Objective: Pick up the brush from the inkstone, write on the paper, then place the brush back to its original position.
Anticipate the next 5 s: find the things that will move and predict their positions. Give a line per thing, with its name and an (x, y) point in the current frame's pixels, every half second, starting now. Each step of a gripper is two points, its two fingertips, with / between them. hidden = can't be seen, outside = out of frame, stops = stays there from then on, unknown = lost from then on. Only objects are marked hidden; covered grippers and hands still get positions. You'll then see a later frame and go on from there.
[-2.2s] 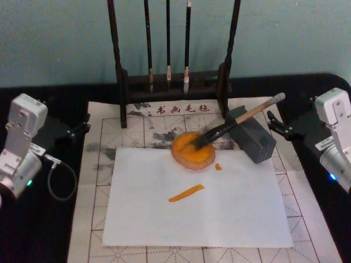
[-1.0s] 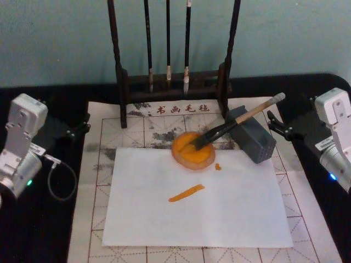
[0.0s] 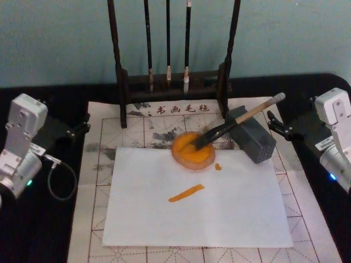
robot's right gripper: (270, 112)/(302, 94) (270, 111)/(302, 94) (271, 109)/(302, 95) (272, 111)/(301, 100) (271, 109)/(297, 104) (268, 104)/(290, 104) (264, 101)/(280, 108) (266, 97)/(277, 109) (265, 94)/(274, 108) stops

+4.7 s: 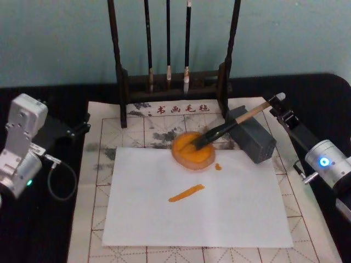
large calligraphy brush with wooden handle: (229, 125) (229, 125) (229, 125) (229, 125) (229, 125) (229, 125) (230, 125) (230, 125) (230, 125) (233, 123) (234, 118)
robot's right gripper: (267, 93)/(275, 108) (265, 93)/(274, 108) (265, 93)/(274, 108) (265, 93)/(274, 108) (265, 93)/(273, 107) (267, 97)/(271, 104) (269, 99)/(271, 103) (269, 99)/(271, 103) (270, 99)/(272, 102) (273, 96)/(275, 99) (275, 91)/(276, 95)

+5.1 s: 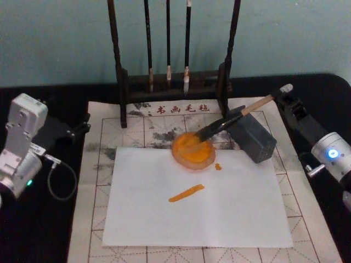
large calligraphy brush with wooden handle: (234, 117) (235, 112) (232, 115) (231, 119) (234, 128) (235, 137) (235, 138) (235, 138) (236, 144) (236, 150) (237, 156)
robot's right gripper: (276, 90)/(277, 94) (278, 85)/(278, 89) (274, 84)/(274, 88) (271, 89)/(272, 93) (275, 95)/(276, 98) (276, 103)/(277, 106) (276, 104)/(277, 107) (276, 104)/(277, 107) (275, 106)/(276, 108) (275, 111)/(276, 114) (277, 121)/(278, 123)

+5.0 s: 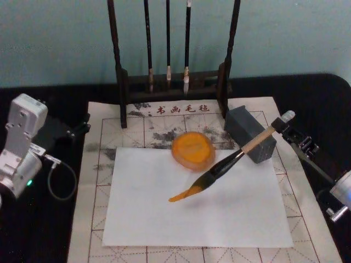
large calligraphy brush with wooden handle: (237, 156) (237, 163) (237, 170) (238, 172) (242, 170) (249, 166) (258, 161) (265, 157) (265, 155) (259, 153) (255, 151)
robot's right gripper: (277, 121)/(278, 123) (280, 128)/(281, 130) (274, 133)/(276, 135) (274, 133)/(276, 135) (278, 132)/(279, 134) (286, 129)/(287, 131) (296, 124)/(298, 127) (303, 121)/(305, 124) (304, 120)/(305, 122) (301, 118)/(302, 121) (294, 115)/(295, 118)

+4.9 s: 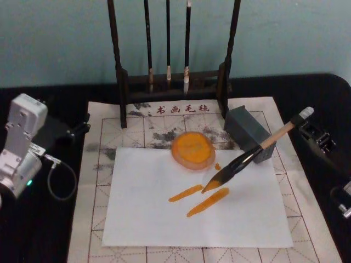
large calligraphy brush with wooden handle: (255, 152) (253, 150) (250, 145) (245, 135) (241, 125) (235, 120) (233, 120) (232, 122) stops
robot's right gripper: (295, 116)/(296, 119) (293, 115)/(294, 118) (291, 111)/(291, 114) (287, 102)/(288, 105) (283, 93)/(284, 97) (277, 91)/(277, 95) (274, 91)/(275, 96) (273, 94)/(274, 99) (271, 96)/(273, 100) (272, 98)/(273, 102) (272, 99)/(273, 104)

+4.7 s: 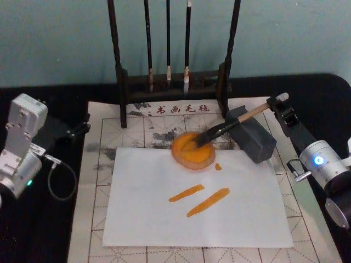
robot's right gripper: (272, 99)/(273, 103) (272, 99)/(273, 104) (271, 99)/(273, 104) (271, 98)/(273, 104) (269, 92)/(274, 109) (269, 91)/(275, 111) (276, 94)/(287, 111) (287, 113)/(312, 121) (289, 123)/(317, 130) stops

